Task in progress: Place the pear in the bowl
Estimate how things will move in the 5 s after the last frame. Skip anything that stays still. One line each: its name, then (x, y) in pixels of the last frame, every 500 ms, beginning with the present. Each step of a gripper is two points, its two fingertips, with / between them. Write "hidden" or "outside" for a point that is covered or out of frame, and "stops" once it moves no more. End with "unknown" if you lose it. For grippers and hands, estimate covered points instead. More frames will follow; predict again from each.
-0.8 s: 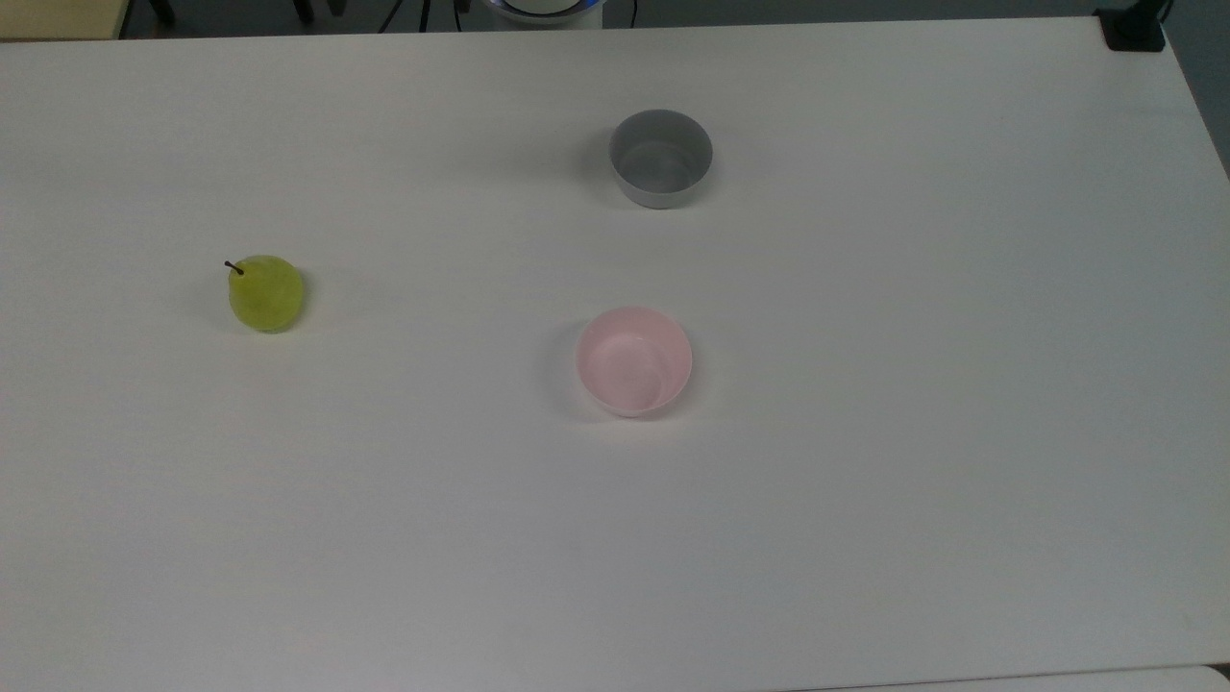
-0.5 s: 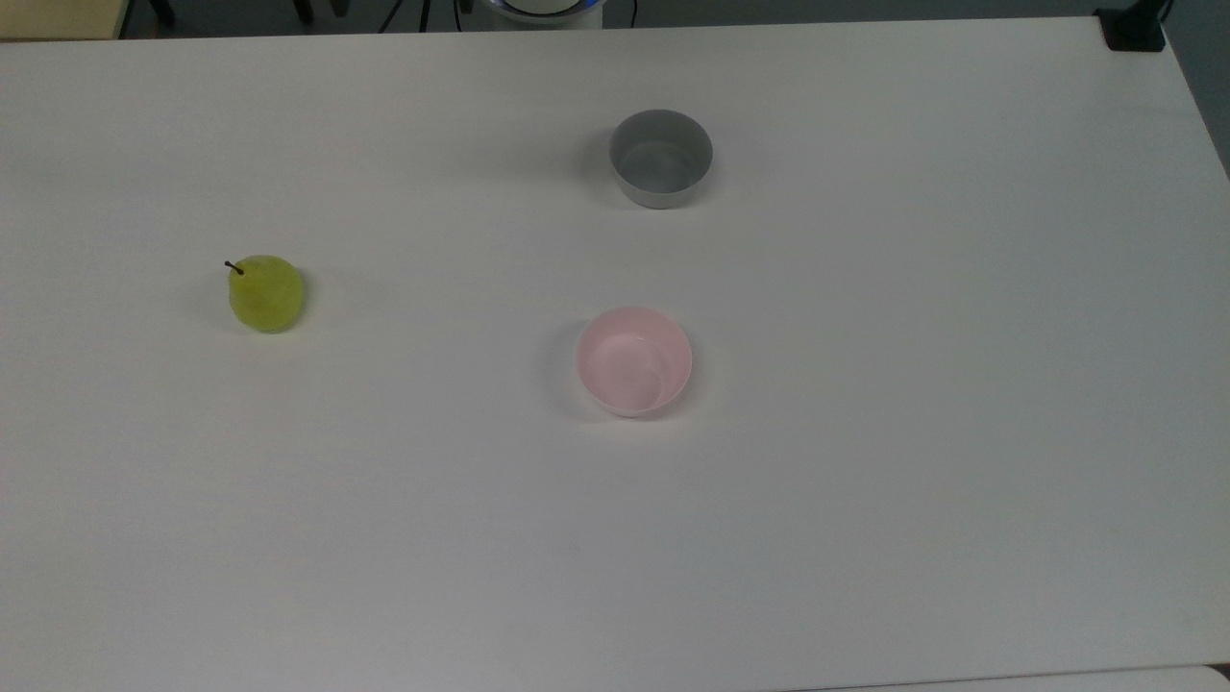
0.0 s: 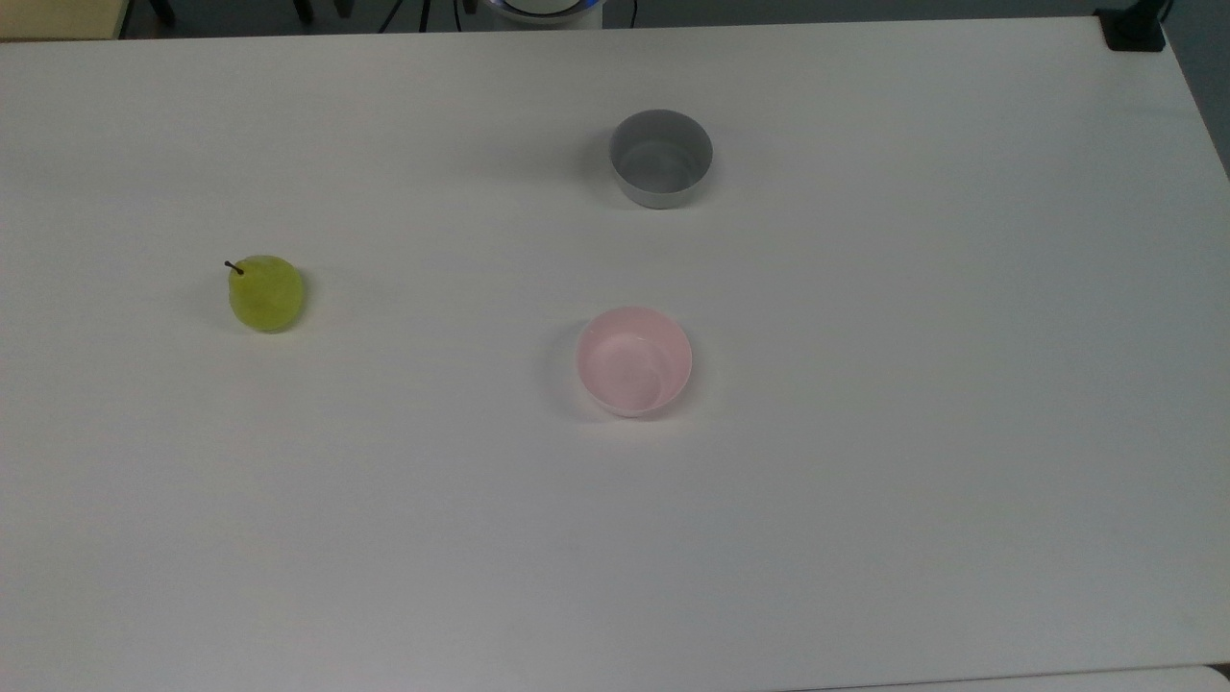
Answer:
green pear: (267, 294) (267, 294) (267, 294) (267, 294) (267, 294) (267, 294) (267, 294) (260, 273) (253, 199) (276, 104) (321, 53)
gripper: (353, 15)/(466, 12) (333, 13)/(446, 0) (266, 11)/outside (171, 90)/(280, 79) (197, 223)/(293, 215) (203, 270)/(291, 265) (223, 295)/(305, 291) (229, 295)/(293, 292) (207, 206)/(278, 202) (236, 108)/(312, 102) (299, 55)/(379, 53)

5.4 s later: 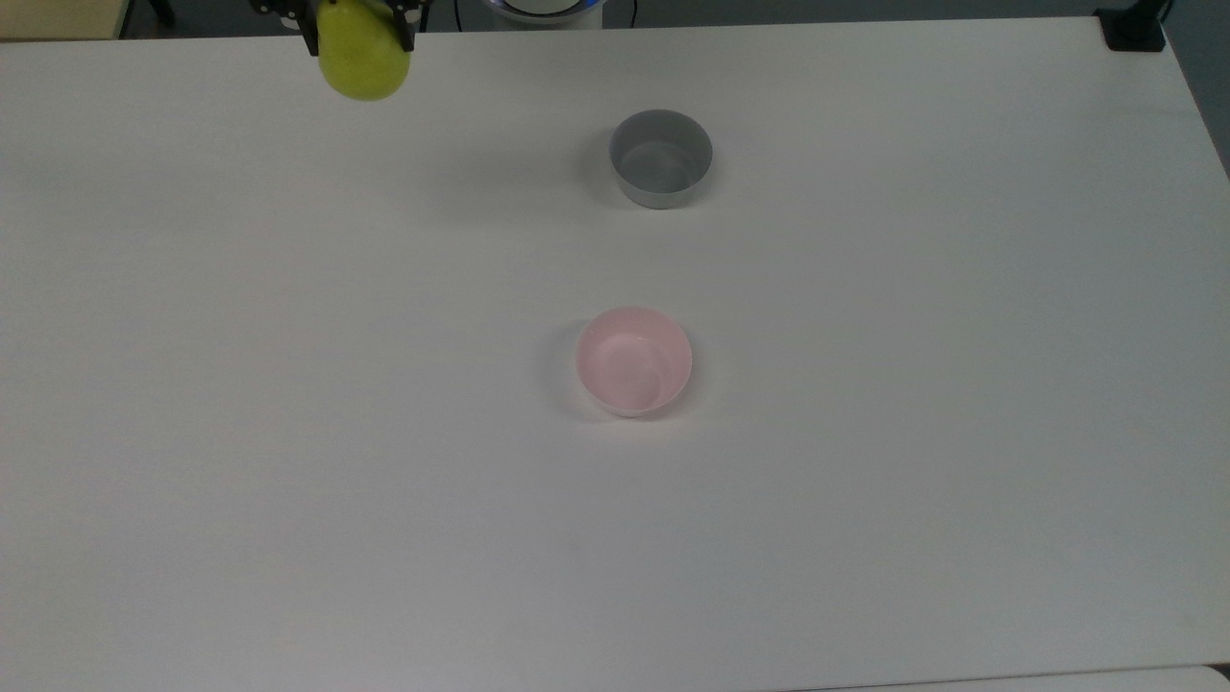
green pear: (361, 48) (471, 133) (592, 281) (635, 341) (641, 358) stops
gripper: (325, 53)/(406, 50) (437, 142)/(517, 127) (563, 298)/(635, 286) (603, 355)/(670, 343) (611, 370)/(675, 358) (607, 370)/(682, 358) (595, 365)/(683, 352) (564, 285)/(659, 273) (478, 124)/(582, 117) (366, 22)/(477, 20) (312, 11)/(425, 5)

